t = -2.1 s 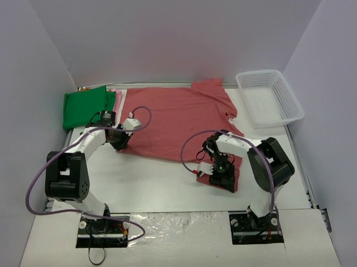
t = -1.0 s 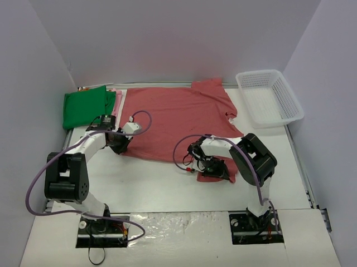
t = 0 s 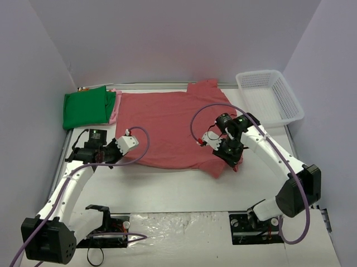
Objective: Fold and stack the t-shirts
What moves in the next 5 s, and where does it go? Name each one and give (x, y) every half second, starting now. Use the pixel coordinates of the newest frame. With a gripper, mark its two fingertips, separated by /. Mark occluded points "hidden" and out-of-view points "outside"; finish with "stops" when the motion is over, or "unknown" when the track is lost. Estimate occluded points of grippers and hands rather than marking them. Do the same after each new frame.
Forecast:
robot's left gripper: (120, 157)/(120, 158) (117, 160)/(118, 161) (117, 150)/(118, 151) (118, 145)/(118, 146) (118, 142)/(118, 143) (114, 136)/(118, 141) (100, 128)/(108, 133) (93, 135)/(104, 141) (91, 139)/(103, 144) stops
robot's right gripper: (231, 166)/(232, 165) (233, 152)/(233, 151) (230, 133)/(231, 132) (223, 119)/(224, 118) (220, 120)/(220, 119) (215, 112)/(219, 106) (217, 115)/(222, 110) (212, 126)/(216, 121) (208, 137)/(211, 132) (207, 136)/(208, 135) (206, 130)/(206, 129)

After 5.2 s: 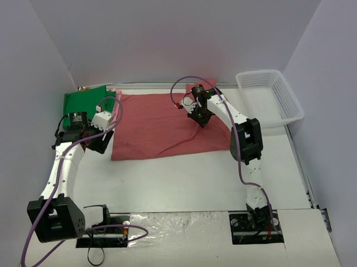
red t-shirt: (176, 123) (176, 123) (176, 123) (176, 123) (176, 123) (176, 123) (176, 124) (177, 124) (178, 131) (180, 143) (182, 152)
robot's left gripper: (93, 141)/(105, 147) (93, 141)/(106, 148) (100, 143)/(111, 152) (108, 161)/(115, 172) (107, 153)/(113, 164) (113, 160)/(114, 161) (114, 162)/(115, 163) (113, 163)/(114, 164) (106, 159)/(107, 160) (102, 169)/(103, 170) (102, 173)/(104, 179)
robot's right gripper: (202, 128)/(202, 127) (196, 129)/(199, 123) (195, 118)/(202, 107) (225, 140)/(236, 129) (228, 142)/(239, 132) (228, 149)/(239, 139) (234, 153)/(245, 144) (239, 151)/(240, 150) (247, 153)/(248, 152) (255, 162)/(256, 161) (254, 175)/(259, 168)

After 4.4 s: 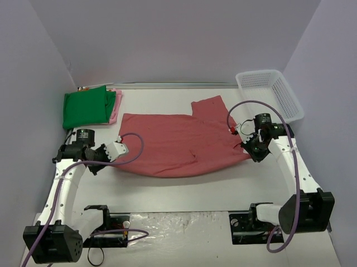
red t-shirt: (180, 141) (181, 151) (182, 155) stops
robot's left gripper: (102, 167)/(103, 168) (102, 173)/(104, 178) (103, 163)/(107, 173) (123, 122)/(128, 125) (121, 116)/(128, 118) (123, 120)/(128, 121) (127, 122)/(129, 122) (128, 123)/(129, 123) (125, 117)/(126, 117) (129, 116)/(130, 116) (129, 116)/(130, 117)
robot's right gripper: (254, 161)/(255, 160) (255, 172)/(258, 169) (253, 166)/(260, 157) (232, 119)/(237, 116) (224, 124)/(229, 121) (220, 127)/(225, 124) (221, 130)/(225, 127) (220, 116)/(224, 113) (218, 109)/(224, 106) (220, 106)/(226, 104) (220, 106)/(226, 106)

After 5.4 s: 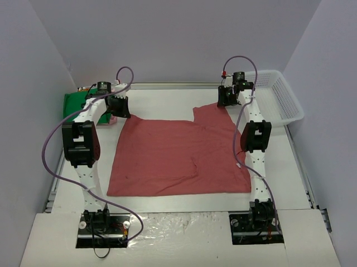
red t-shirt: (182, 154) (182, 154) (182, 154) (182, 154) (182, 154) (182, 155) (182, 158) (181, 161) (181, 165) (180, 167) (180, 168)
robot's left gripper: (130, 117)/(131, 117) (131, 117)/(132, 117) (131, 118)/(132, 118) (131, 116)/(132, 116) (132, 117)/(133, 117) (129, 119)/(130, 119) (124, 126)/(125, 126) (118, 133)/(119, 133) (115, 140)/(116, 140) (116, 144)/(117, 144) (116, 148)/(117, 149)
robot's right gripper: (217, 106)/(223, 106) (217, 105)/(222, 105) (220, 105)/(221, 105) (220, 106)/(221, 106) (225, 101)/(226, 101) (229, 106)/(230, 106) (233, 109)/(234, 109) (237, 119)/(238, 119) (240, 126)/(241, 126) (240, 140)/(241, 139) (241, 146)/(242, 146)

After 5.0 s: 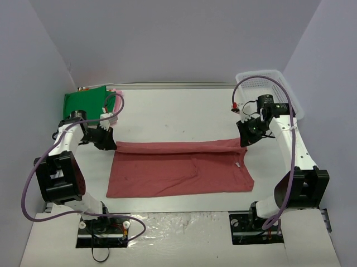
robot's left gripper: (116, 148)/(117, 148) (116, 153)/(117, 154) (115, 155)/(119, 159) (115, 149)/(119, 153) (115, 150)/(120, 153) (115, 150)/(120, 154) (116, 151)/(120, 154) (116, 152)/(120, 155) (116, 152)/(120, 155) (117, 153)/(120, 155) (130, 154)/(130, 155)
robot's right gripper: (241, 146)/(242, 145) (240, 157)/(243, 156) (236, 158)/(242, 154) (222, 151)/(225, 149) (212, 153)/(215, 151) (212, 155)/(212, 155) (209, 158)/(209, 158) (206, 177)/(206, 176) (201, 182)/(202, 179) (209, 167)/(210, 166) (225, 172)/(226, 172)

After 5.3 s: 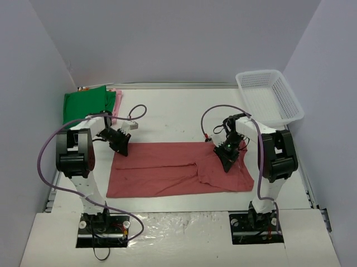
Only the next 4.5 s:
red t-shirt: (180, 169) (177, 162) (176, 151) (184, 149) (192, 149) (195, 150) (197, 148) (197, 143) stops
robot's left gripper: (127, 155)/(128, 155) (126, 156)/(127, 157) (133, 167)/(134, 168) (155, 179)/(155, 180) (179, 189)/(179, 190) (188, 193)/(188, 194) (176, 159)/(176, 161) (129, 142)/(131, 144) (121, 144)/(124, 148) (113, 146)/(122, 155)
robot's right gripper: (226, 172)/(226, 171) (223, 155)/(223, 155) (209, 124)/(210, 123) (197, 111)/(199, 110) (191, 109)/(193, 108) (186, 109)/(189, 108) (186, 109)/(189, 108) (185, 103)/(188, 101) (183, 90)/(189, 87) (194, 108)/(202, 103)

